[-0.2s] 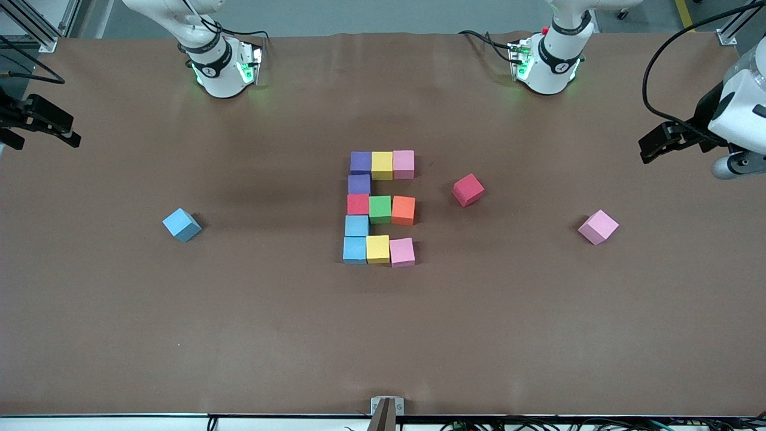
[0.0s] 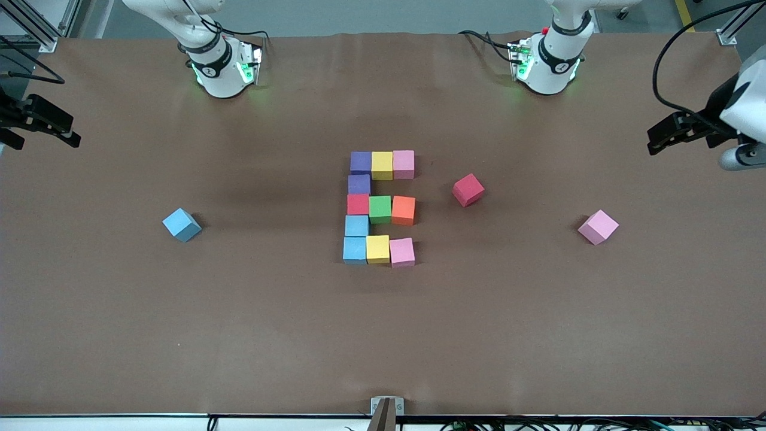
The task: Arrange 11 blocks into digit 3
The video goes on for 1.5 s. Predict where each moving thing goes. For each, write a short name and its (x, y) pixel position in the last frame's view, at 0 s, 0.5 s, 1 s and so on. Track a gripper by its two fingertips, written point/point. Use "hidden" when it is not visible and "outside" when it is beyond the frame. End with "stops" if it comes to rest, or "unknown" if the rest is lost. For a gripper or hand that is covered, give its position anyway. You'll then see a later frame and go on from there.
robot's left gripper: (652, 150)/(705, 143) (670, 136)/(722, 130) (668, 133)/(721, 127) (664, 133)/(716, 127)

